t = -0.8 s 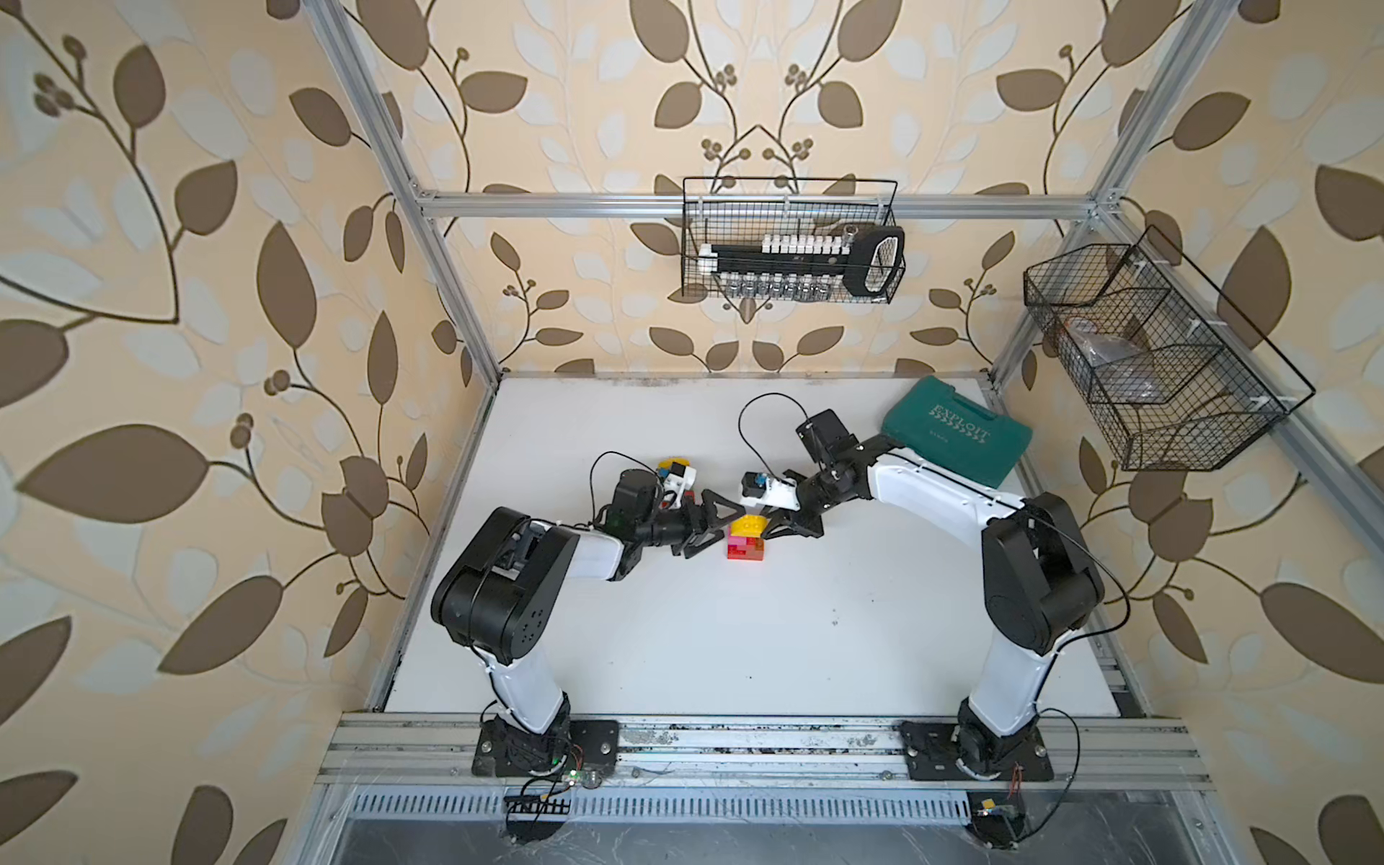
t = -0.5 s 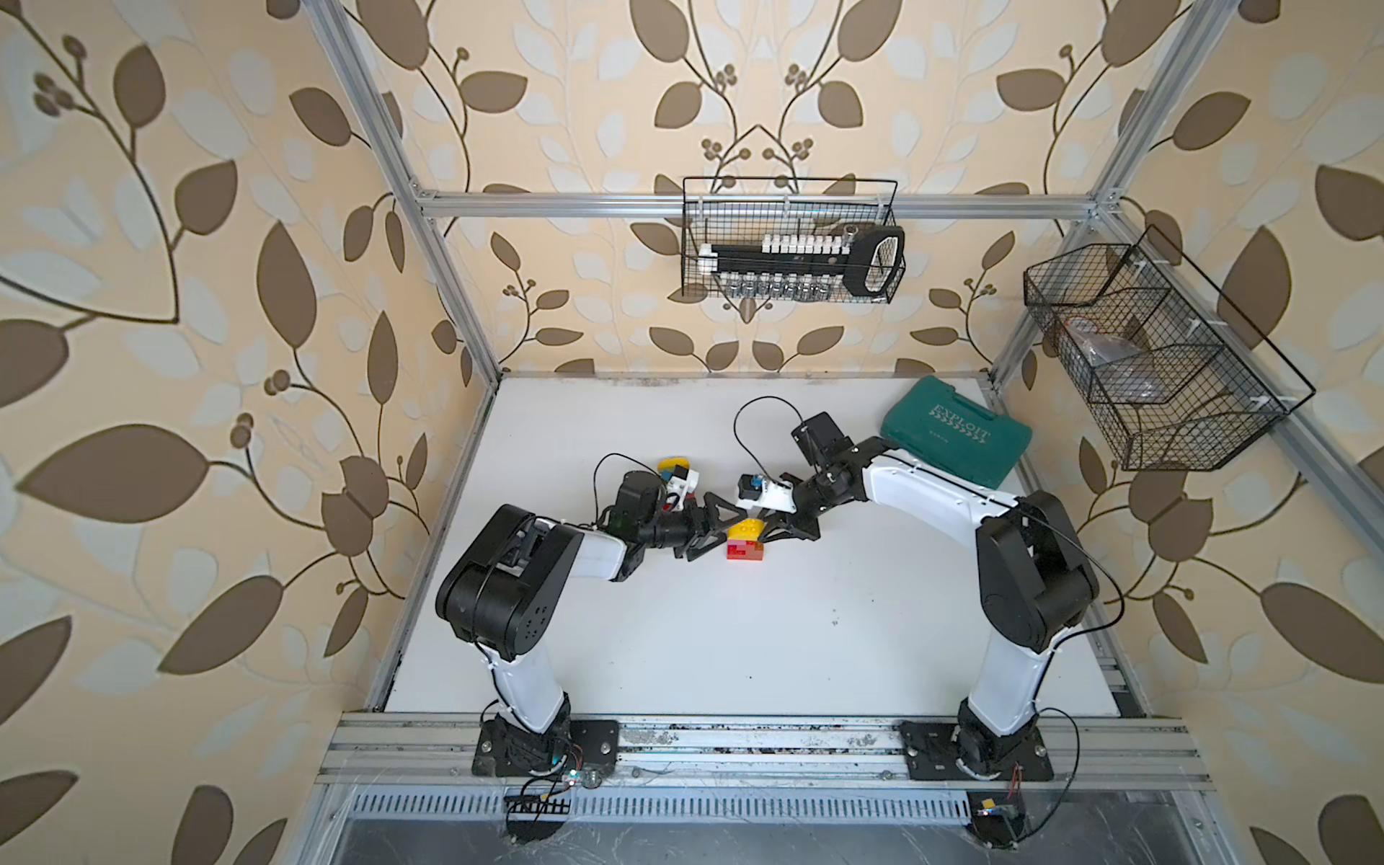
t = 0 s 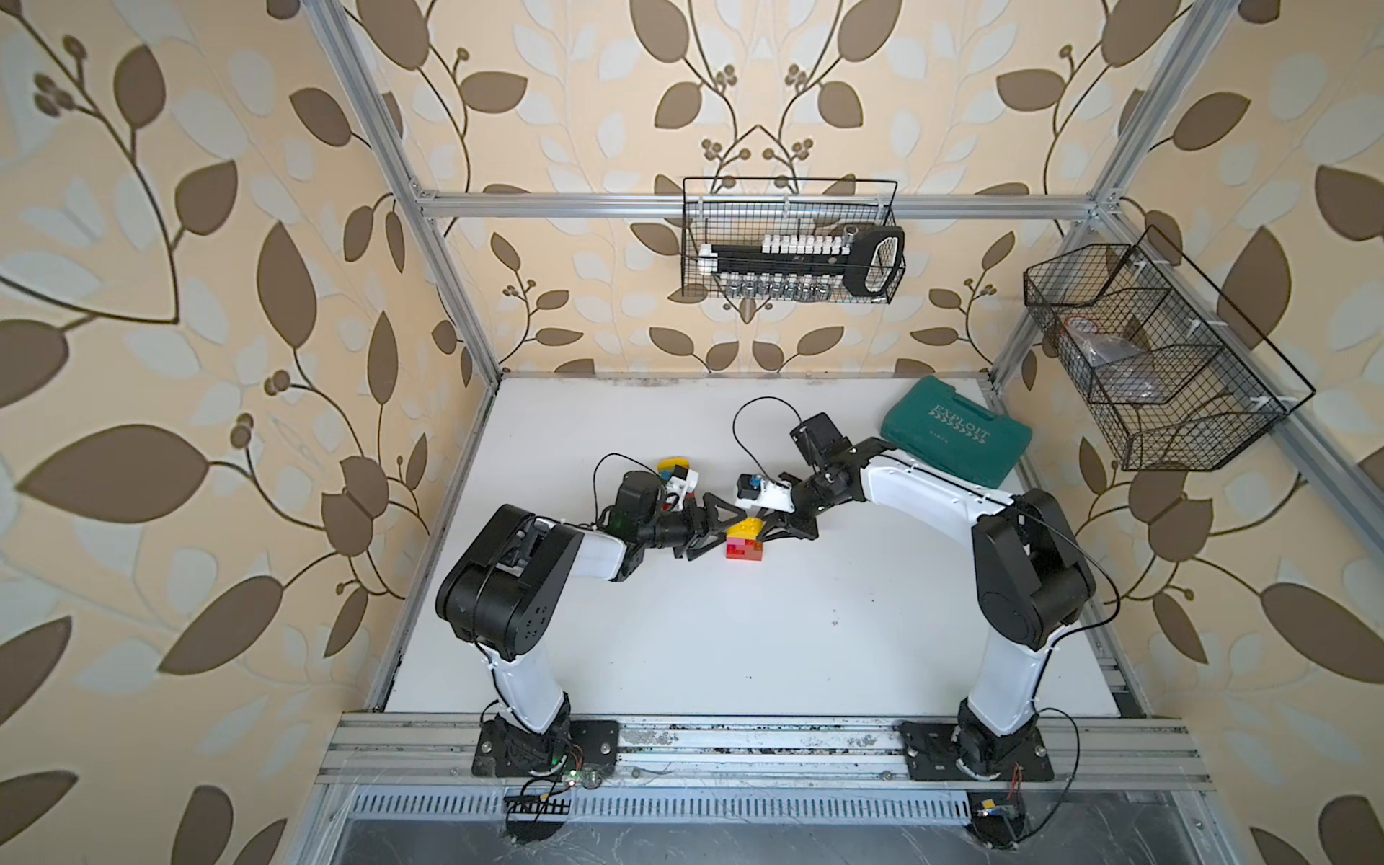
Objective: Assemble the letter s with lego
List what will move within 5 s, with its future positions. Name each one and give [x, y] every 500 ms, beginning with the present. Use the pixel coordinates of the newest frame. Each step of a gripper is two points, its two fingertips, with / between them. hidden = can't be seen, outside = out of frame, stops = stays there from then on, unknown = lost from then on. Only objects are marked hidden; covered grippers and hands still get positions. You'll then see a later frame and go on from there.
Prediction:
robot's right gripper: [759, 535]/[758, 523] [759, 532]/[758, 521] [759, 532]/[759, 520] [759, 532]/[758, 520] [754, 534]/[754, 522] [753, 535]/[754, 523] [754, 535]/[754, 523] [755, 535]/[756, 523] [755, 535]/[756, 523] [754, 541]/[756, 512] [777, 541]/[788, 503]

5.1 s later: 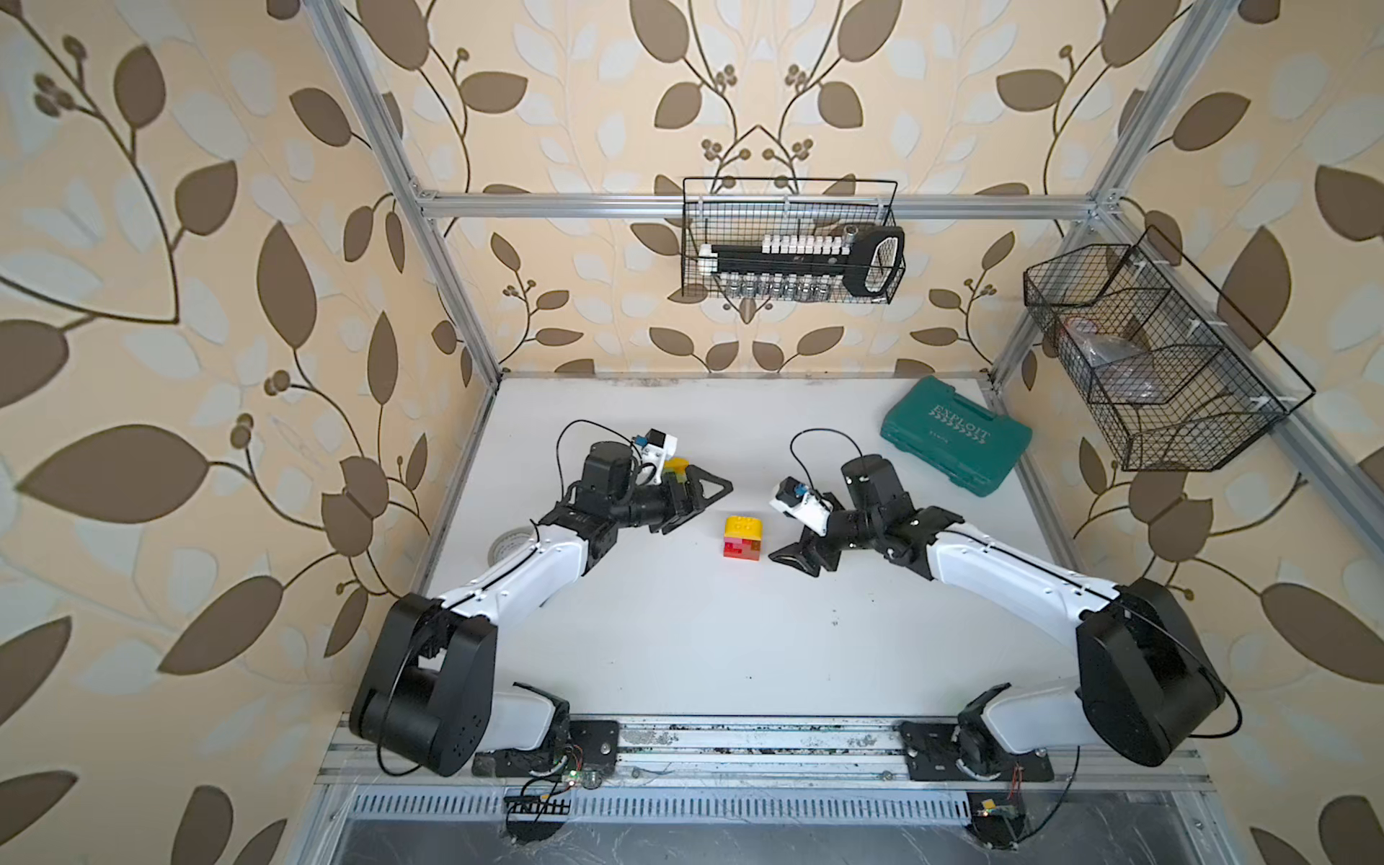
red, pink and yellow lego stack: [742, 538] [742, 538] [742, 538] [740, 536] [748, 478] [744, 478] [740, 493] stops
robot's left gripper: [703, 505]/[729, 486] [665, 516]/[696, 494] [662, 516]/[693, 495] [662, 515]/[692, 494] [658, 517]/[688, 496] [648, 516]/[681, 496] [645, 519]/[679, 498] [628, 511]/[669, 491] [545, 522]/[599, 500] [517, 547]/[570, 526] [547, 510]/[597, 501]
robot's right gripper: [772, 555]/[784, 517] [751, 570]/[768, 535] [745, 569]/[758, 538] [748, 556]/[753, 543] [756, 499]/[761, 492] [749, 491]/[755, 494] [748, 500]/[755, 507] [761, 487]/[787, 498] [853, 519]/[902, 506] [888, 500]/[940, 497] [890, 496]/[941, 494]

